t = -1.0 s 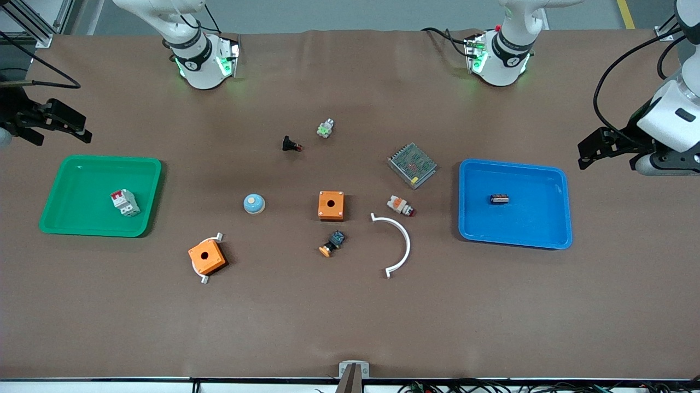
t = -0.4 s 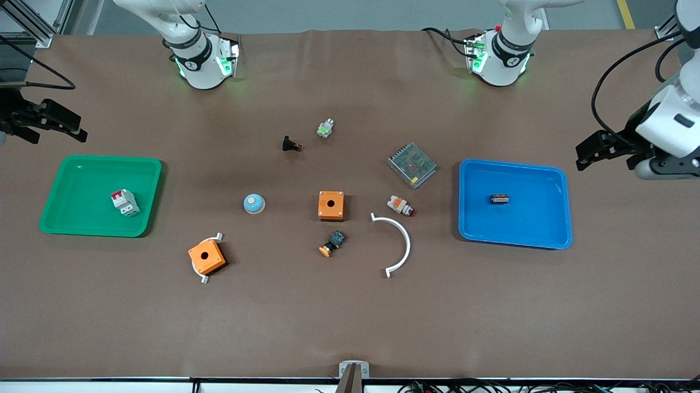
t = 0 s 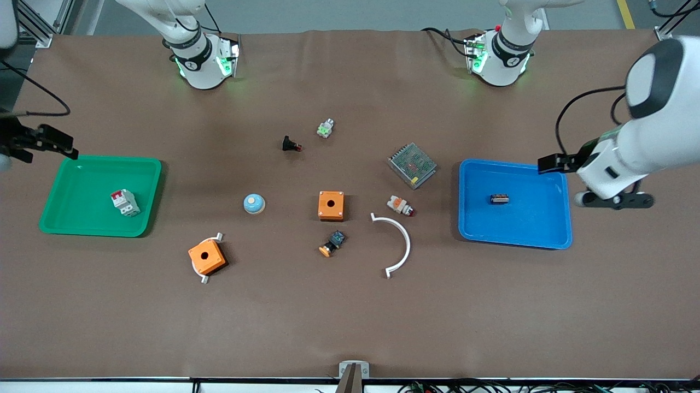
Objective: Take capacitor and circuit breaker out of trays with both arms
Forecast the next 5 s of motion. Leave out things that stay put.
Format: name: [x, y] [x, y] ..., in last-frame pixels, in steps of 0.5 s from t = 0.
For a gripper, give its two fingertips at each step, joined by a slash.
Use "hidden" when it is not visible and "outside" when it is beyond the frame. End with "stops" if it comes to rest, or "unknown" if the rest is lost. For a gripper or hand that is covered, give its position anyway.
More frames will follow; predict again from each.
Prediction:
white and red circuit breaker: [125, 202] [125, 202] [125, 202] [125, 202] [125, 202] [122, 202] [151, 200] [220, 200] [276, 215] [287, 216] [287, 216]
small black cylindrical capacitor: [499, 199] [499, 199] hidden hidden hidden hidden hidden [375, 245] stops
robot's left gripper: [541, 171]/[579, 172] [504, 184]/[535, 186] [481, 193]/[508, 197] [485, 195]/[505, 198] [489, 201]/[505, 203] [432, 224]/[448, 222] [376, 236]/[391, 231] [365, 246]/[379, 241] [361, 252]/[384, 244] [417, 248]/[444, 240] [493, 221]/[526, 218]
robot's right gripper: [34, 159]/[76, 156] [67, 194]/[101, 188] [91, 207]/[121, 197] [99, 211]/[128, 199] [109, 210]/[134, 199] [119, 206]/[130, 200] [129, 202]/[142, 197] [222, 199]/[236, 198] [269, 215]/[282, 215] [282, 214]/[294, 214] [274, 215]/[299, 215]

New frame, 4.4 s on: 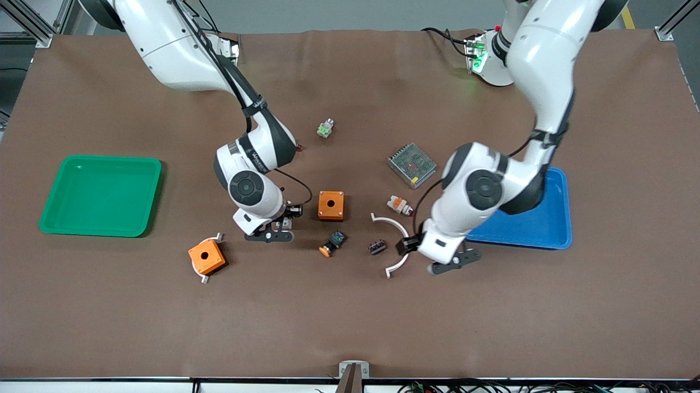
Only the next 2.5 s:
robot's left gripper: [401, 253]/[427, 245] [474, 226]/[505, 222] [543, 204]/[581, 201] [571, 197]/[613, 199] [598, 178]/[644, 181] [608, 159]/[656, 161]
robot's right gripper: [279, 215]/[291, 216] [277, 215]/[298, 215] [264, 214]/[294, 215] [209, 191]/[245, 194] [91, 142]/[134, 145] [50, 132]/[94, 131]

